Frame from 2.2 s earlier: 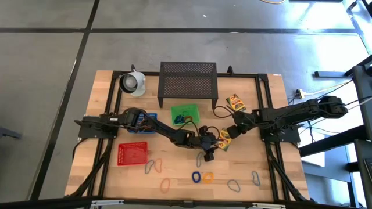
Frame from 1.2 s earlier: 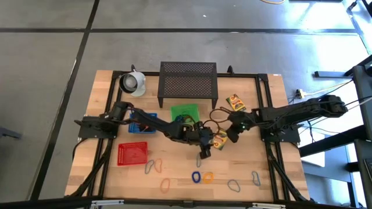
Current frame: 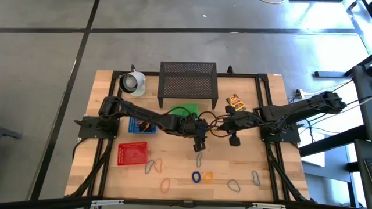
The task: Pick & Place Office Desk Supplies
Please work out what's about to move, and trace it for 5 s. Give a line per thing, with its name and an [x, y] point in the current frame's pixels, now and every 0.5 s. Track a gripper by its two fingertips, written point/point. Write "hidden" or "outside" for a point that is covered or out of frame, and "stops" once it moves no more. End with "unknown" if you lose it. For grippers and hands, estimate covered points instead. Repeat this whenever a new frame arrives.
yellow crayon box: [213, 132] [212, 132] [210, 132] [188, 134] hidden [133, 154] stops
robot's left gripper: [204, 129]/[207, 137] [209, 133]/[210, 136] [208, 135]/[208, 136] [174, 137]/[174, 138] [133, 146]/[133, 147] [134, 153]/[134, 154] [131, 153]/[132, 155] [127, 148]/[129, 153] [150, 151]/[152, 156] [164, 159]/[164, 165] [161, 159]/[159, 163]
robot's right gripper: [217, 129]/[217, 129] [216, 129]/[216, 129] [218, 133]/[218, 129] [226, 128]/[228, 120] [227, 125]/[229, 119] [226, 125]/[229, 118] [226, 124]/[229, 118] [224, 124]/[227, 118] stops

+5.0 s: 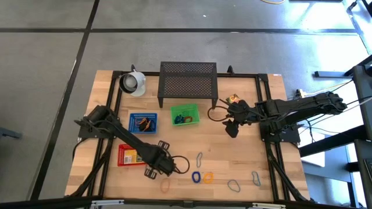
pink rubber band: hidden hidden hidden [197, 140] [196, 129] hidden hidden hidden [143, 121] hidden [142, 121]
robot's left gripper: [161, 159]/[159, 163] [159, 161]/[159, 162] [177, 156]/[177, 156] [203, 132]/[203, 132] [196, 125]/[196, 125] [152, 121]/[152, 121] [141, 119]/[141, 119] [138, 120]/[142, 122] [146, 118]/[150, 123] [167, 143]/[167, 150] [180, 154]/[180, 161]
robot's right gripper: [223, 123]/[226, 117] [223, 120]/[226, 114] [222, 119]/[226, 113] [221, 119]/[224, 113] [220, 116]/[225, 110] [220, 108]/[225, 104] [217, 106]/[222, 102] [217, 106]/[222, 102] [217, 108]/[222, 104] [216, 111]/[221, 106] [216, 128]/[219, 123]

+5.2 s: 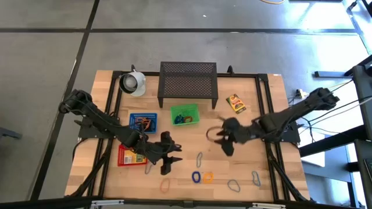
orange hair tie: [208, 178] [208, 178] [208, 178] [208, 177] [203, 169] [198, 151] [193, 139] [191, 133] [191, 130] [187, 121] [180, 115]
robot's left gripper: [182, 151]/[182, 159] [181, 151]/[182, 159] [181, 151]/[182, 159] [180, 150]/[181, 157] [180, 150]/[181, 157] [185, 144]/[187, 151] [190, 129]/[193, 135] [190, 131]/[192, 136] [190, 133]/[191, 133] [187, 123]/[187, 123] [177, 114]/[177, 114]
robot's right gripper: [214, 142]/[217, 136] [211, 174]/[209, 166] [210, 176]/[208, 169] [208, 170]/[208, 169] [204, 165]/[204, 164] [199, 144]/[199, 143] [195, 134]/[195, 134] [193, 130]/[193, 129] [191, 135]/[193, 130] [204, 131]/[206, 121] [212, 130]/[215, 122]

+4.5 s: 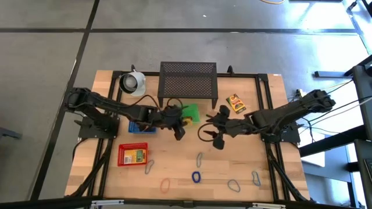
orange hair tie: [187, 121] [180, 115] [179, 116] [179, 117] hidden [178, 118] stops
blue hair tie: [196, 177] [196, 177] [196, 177] [196, 177] [196, 177] [196, 177] [196, 177] [195, 178] [195, 178] [196, 170] [196, 158]
robot's left gripper: [187, 123]/[187, 123] [177, 114]/[177, 114] [177, 117]/[178, 118] [179, 117]/[181, 119] [180, 114]/[184, 118] [184, 139]/[186, 145] [177, 158]/[179, 163] [174, 162]/[176, 166] [174, 161]/[176, 166] [175, 160]/[176, 165] [175, 157]/[177, 163]
robot's right gripper: [204, 131]/[206, 121] [212, 130]/[215, 122] [223, 145]/[226, 138] [231, 161]/[233, 154] [229, 162]/[232, 154] [221, 160]/[223, 152] [205, 185]/[201, 176] [203, 183]/[198, 176] [200, 184]/[196, 177] [199, 180]/[199, 179] [197, 165]/[197, 164]

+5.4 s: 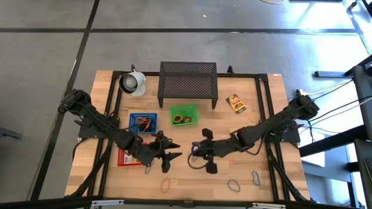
blue hair tie: [196, 149] [196, 151] [194, 148] [192, 146] [191, 146] hidden hidden hidden hidden [189, 117] [189, 117]
robot's left gripper: [180, 147]/[182, 153] [191, 140]/[191, 148] [193, 143]/[191, 152] [193, 146]/[192, 150] [193, 145]/[192, 146] [191, 126]/[191, 127] [181, 113]/[182, 114] [180, 114]/[181, 115] [180, 112]/[183, 117] [181, 110]/[184, 115] [184, 118]/[186, 123]
robot's right gripper: [193, 154]/[192, 153] [195, 159]/[195, 158] [192, 153]/[192, 152] [190, 149]/[190, 148] [192, 148]/[191, 144] [206, 127]/[206, 121] [214, 132]/[215, 125] [223, 136]/[227, 130] [239, 161]/[243, 156] [248, 184]/[254, 178] [250, 185]/[255, 179]

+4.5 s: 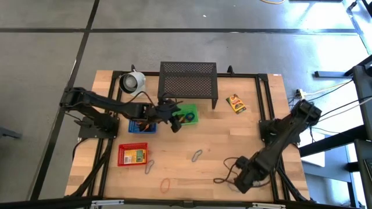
grey rubber band: [256, 178] hidden hidden hidden hidden [225, 157] [208, 142] [195, 129] [195, 125] [194, 121] [194, 122]
robot's left gripper: [181, 110]/[184, 115] [184, 118]/[186, 123] [184, 119]/[186, 125] [184, 118]/[186, 123] [185, 117]/[188, 123] [189, 122]/[191, 128] [193, 132]/[194, 139] [195, 131]/[196, 141] [196, 122]/[198, 132] [197, 122]/[199, 131] [198, 126]/[198, 126]
robot's right gripper: [248, 184]/[254, 178] [250, 185]/[255, 179] [251, 185]/[256, 180] [253, 180]/[255, 179] [245, 177]/[245, 177] [224, 156]/[224, 156] [201, 142]/[201, 142] [195, 131]/[195, 131] [194, 126]/[194, 126] [193, 121]/[193, 121] [193, 123]/[194, 121]

